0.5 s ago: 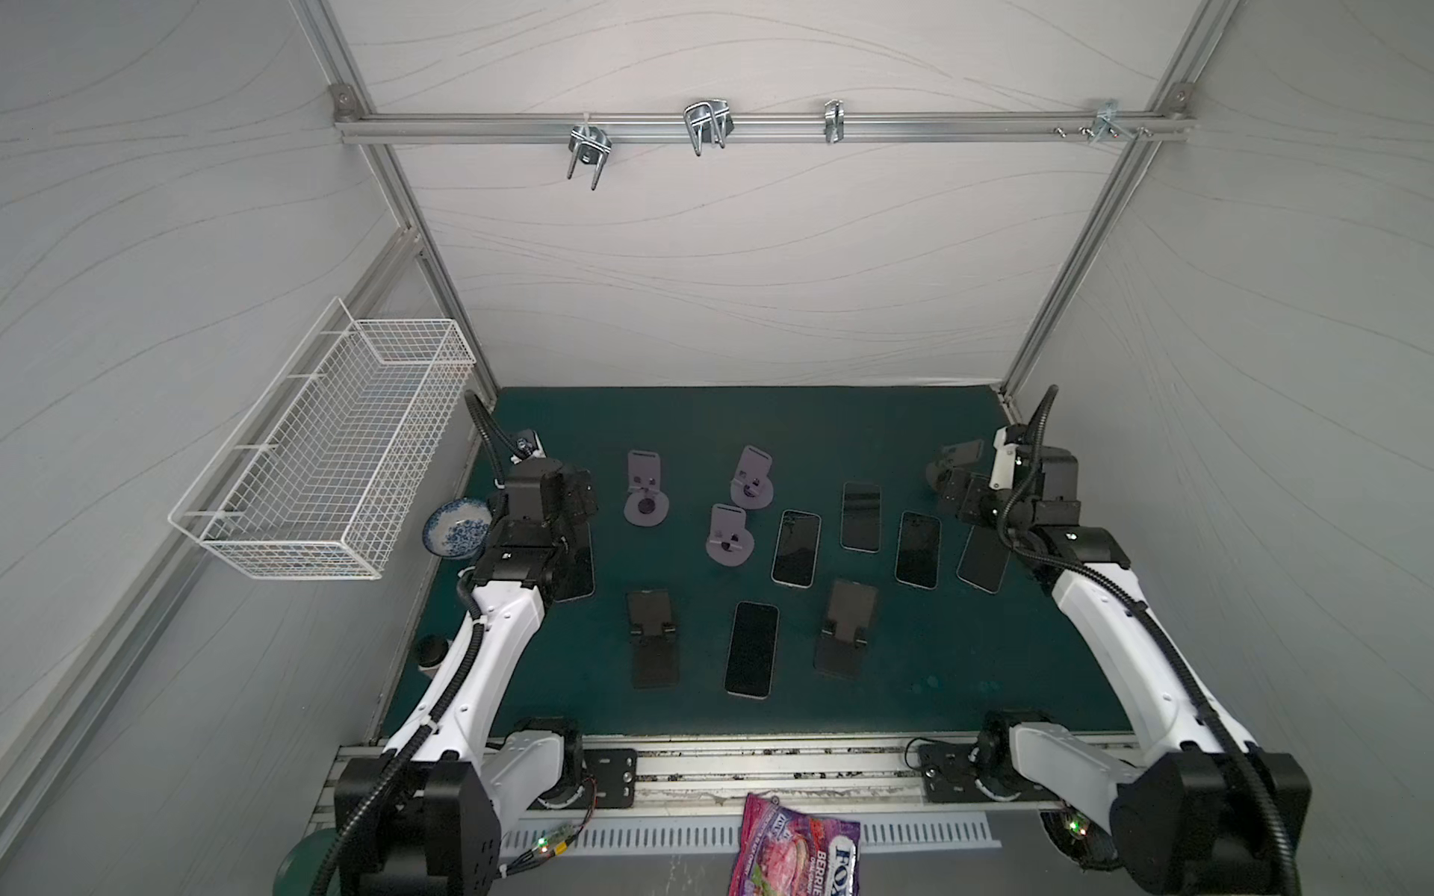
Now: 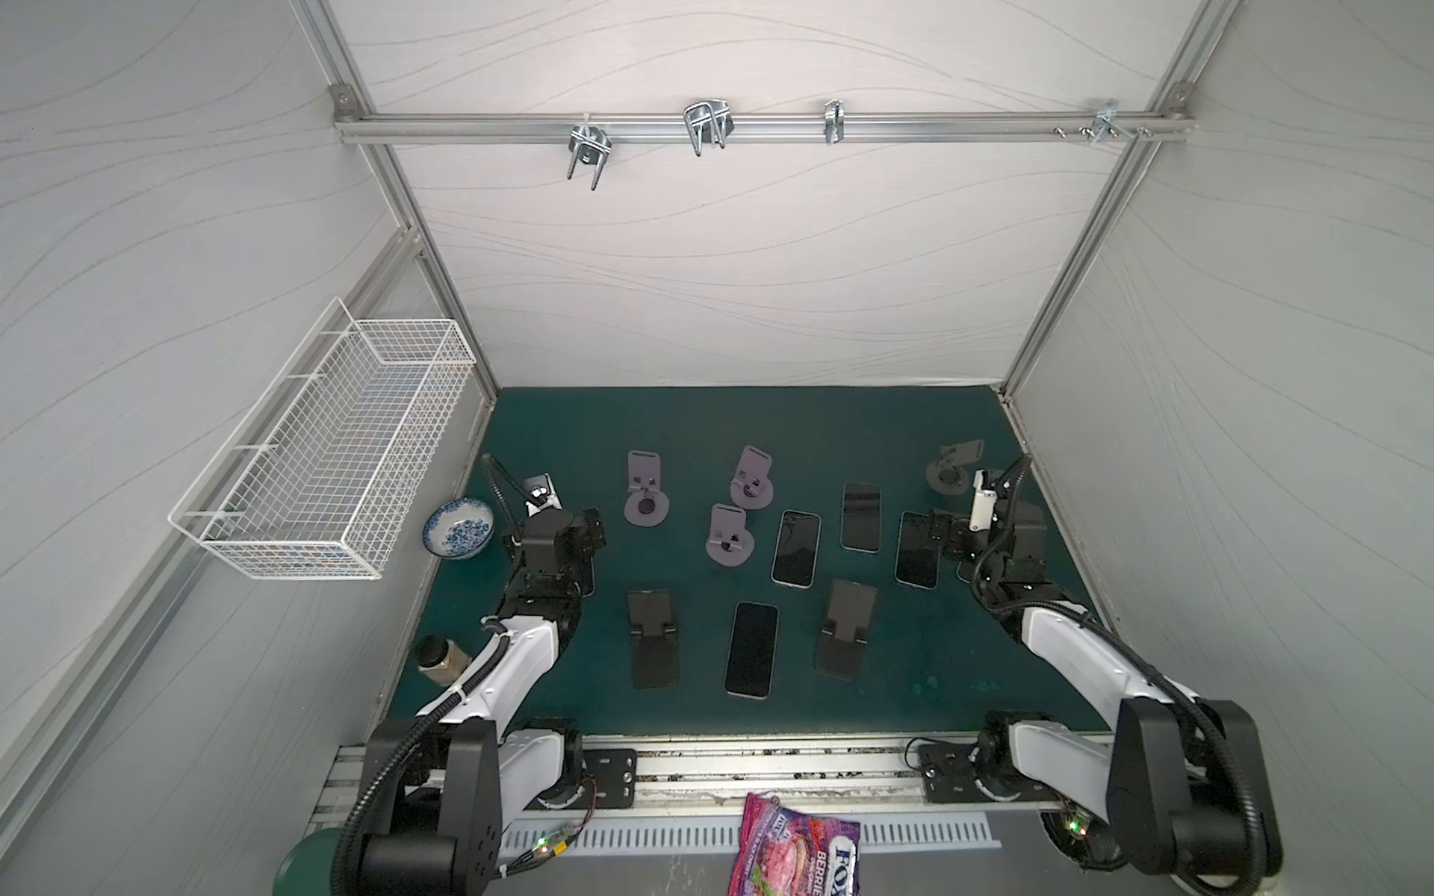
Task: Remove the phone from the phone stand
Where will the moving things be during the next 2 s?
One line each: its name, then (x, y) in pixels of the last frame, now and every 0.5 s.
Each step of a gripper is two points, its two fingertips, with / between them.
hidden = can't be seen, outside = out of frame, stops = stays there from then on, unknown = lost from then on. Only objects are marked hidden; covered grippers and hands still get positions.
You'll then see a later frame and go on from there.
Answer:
right gripper: (932, 535)/(937, 517) (914, 535)/(919, 513) (902, 536)/(904, 514) stops

